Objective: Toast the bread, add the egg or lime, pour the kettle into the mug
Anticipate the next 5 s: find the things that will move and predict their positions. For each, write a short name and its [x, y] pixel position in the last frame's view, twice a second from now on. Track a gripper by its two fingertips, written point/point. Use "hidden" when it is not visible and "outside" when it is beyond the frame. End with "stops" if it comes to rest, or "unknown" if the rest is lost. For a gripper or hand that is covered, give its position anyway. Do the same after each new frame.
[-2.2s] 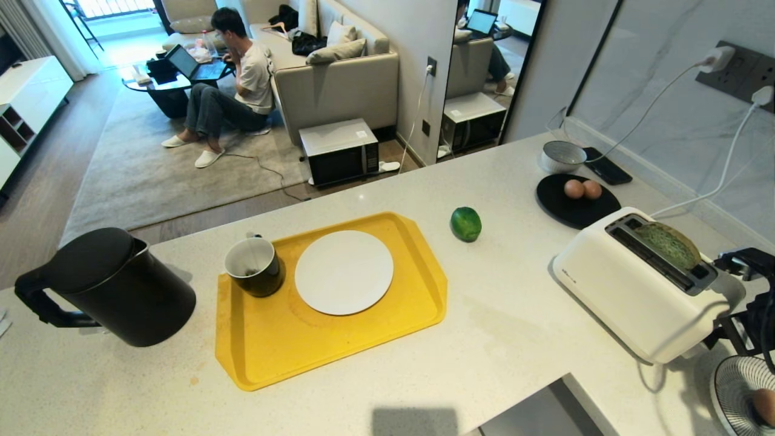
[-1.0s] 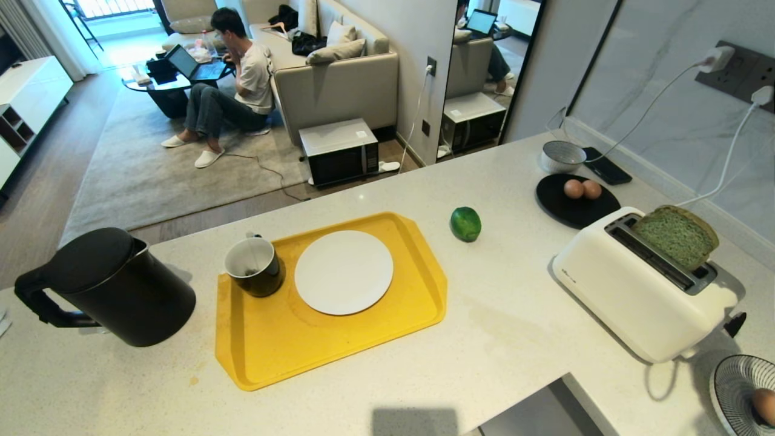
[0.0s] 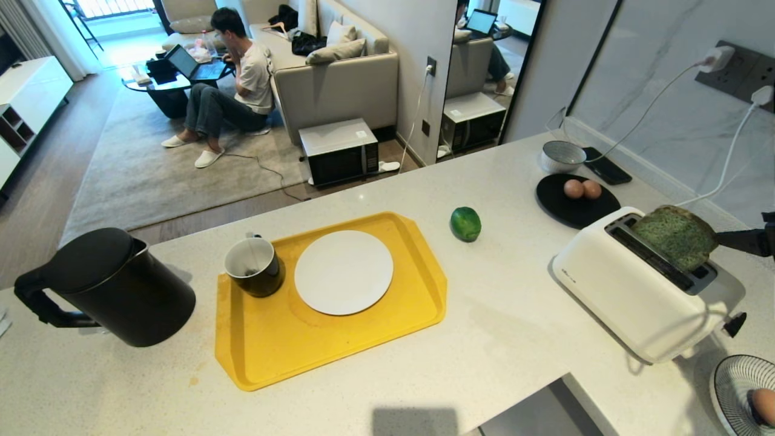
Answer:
green bread slice: [668, 245] [667, 245] [667, 245] [667, 245] [666, 245] [676, 241] [705, 222] [730, 205] [736, 203] [743, 201] [728, 206]
robot's right gripper: [697, 247]/[748, 229] [669, 246]/[722, 226] [651, 255]/[703, 235] [649, 258]/[702, 238] [661, 255]/[690, 244] [681, 248]/[683, 247] [717, 231]/[719, 231] outside outside outside outside

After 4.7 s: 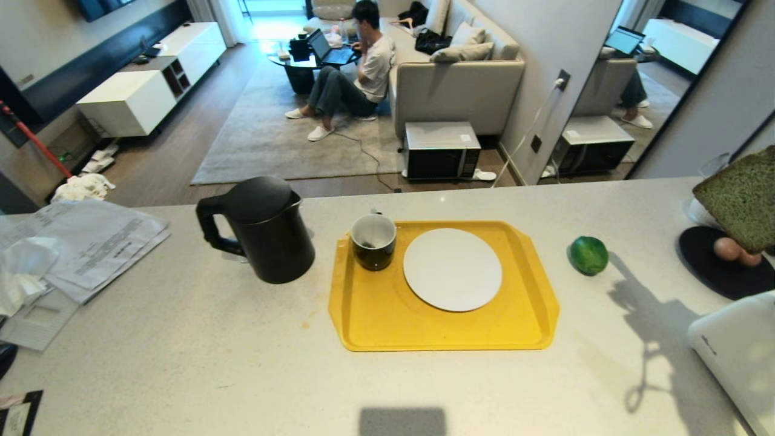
green bread slice: [746, 200] [713, 211] [680, 223] [613, 258] [561, 279] [519, 290] [504, 282] [502, 283] [510, 282] [521, 285] [527, 294]
robot's right gripper: outside outside [705, 228]/[707, 227] [619, 258]/[621, 258] [565, 289]/[567, 289] [523, 292]/[525, 291] [504, 279]/[505, 278] [499, 282]/[500, 282] [517, 278]/[519, 277] [539, 279]/[541, 279] [550, 302]/[552, 301]

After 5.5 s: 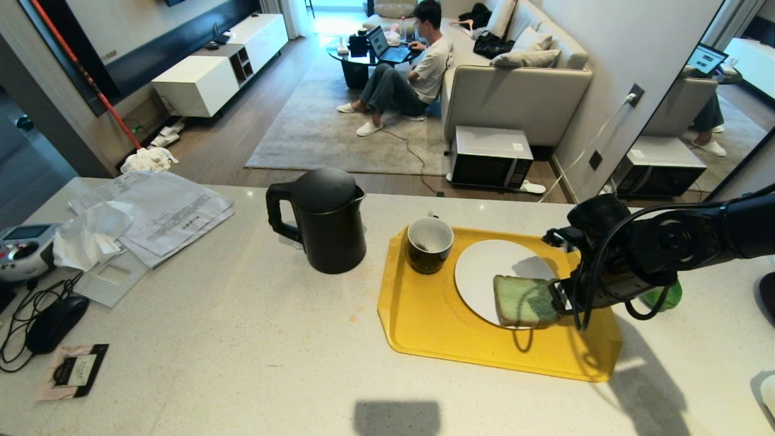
robot's right gripper: [543, 313]/[554, 310] [519, 307]/[554, 296] [526, 288]/[574, 275] [605, 263]/[648, 253] [713, 256]/[715, 256] outside outside outside outside outside outside

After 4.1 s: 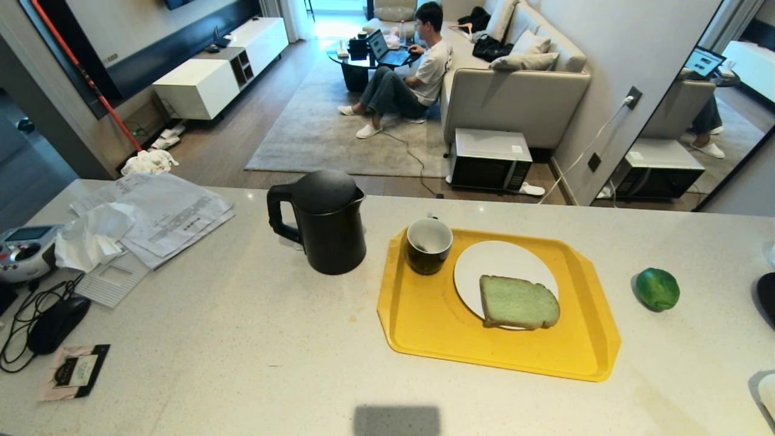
green bread slice: [519, 303] [519, 303] [519, 303] [512, 301] [470, 296] [377, 295] [284, 318] [217, 348] [201, 357] stops
brown egg: hidden hidden hidden hidden hidden hidden [682, 350] [603, 306] [587, 299] stops
robot's right gripper: outside outside outside outside outside outside outside outside outside outside [727, 349]/[728, 349]

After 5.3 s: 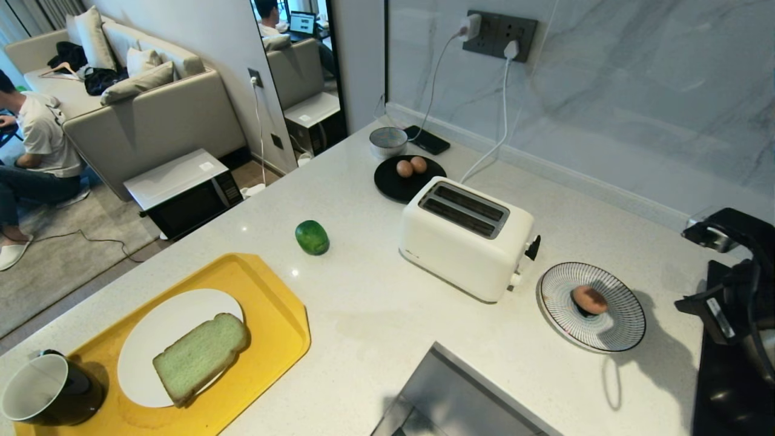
brown egg: [589, 299] [589, 299] [589, 299] [589, 299] [589, 299] [589, 299] [589, 298] [589, 297] [591, 298] [597, 288] [626, 265]
robot's right gripper: [666, 315]/[673, 311] [612, 312]/[641, 291] [584, 317]/[617, 292] [567, 326]/[600, 298] [560, 322]/[594, 295] [558, 318]/[591, 292] [557, 317]/[590, 291] [562, 314]/[585, 295] [567, 313]/[581, 302] [572, 304]/[586, 293] [597, 282]/[615, 270]

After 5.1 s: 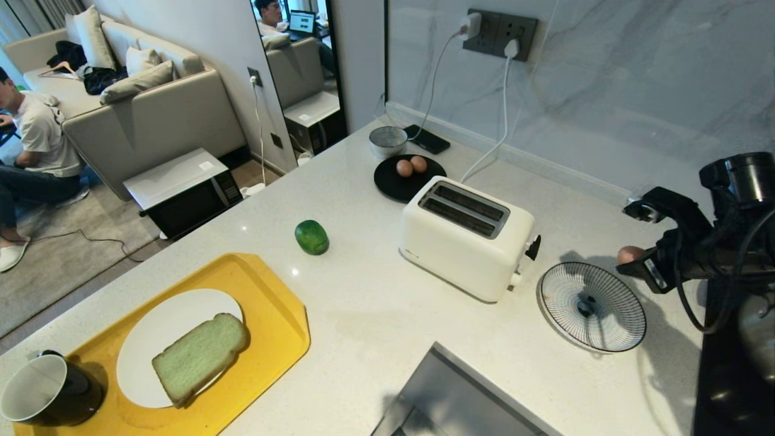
green bread slice: [200, 358] [200, 358] [201, 357] [233, 342] [329, 302] [420, 291] [463, 295] [462, 296] [463, 296] [464, 293] [469, 289]
brown egg: [634, 259] [677, 253] [720, 246] [748, 242] [746, 242] [745, 241] [741, 246] [731, 241] [704, 229] [690, 231] [681, 227]
robot's right gripper: [606, 277]/[625, 265] [648, 263]/[672, 248] [694, 264]/[724, 247] [702, 265]/[732, 248] [701, 265]/[732, 247] [702, 264]/[732, 246] [699, 269]/[728, 251] [686, 267]/[714, 249] [657, 251]/[682, 233] [647, 254]/[671, 235] [638, 249]/[662, 230]

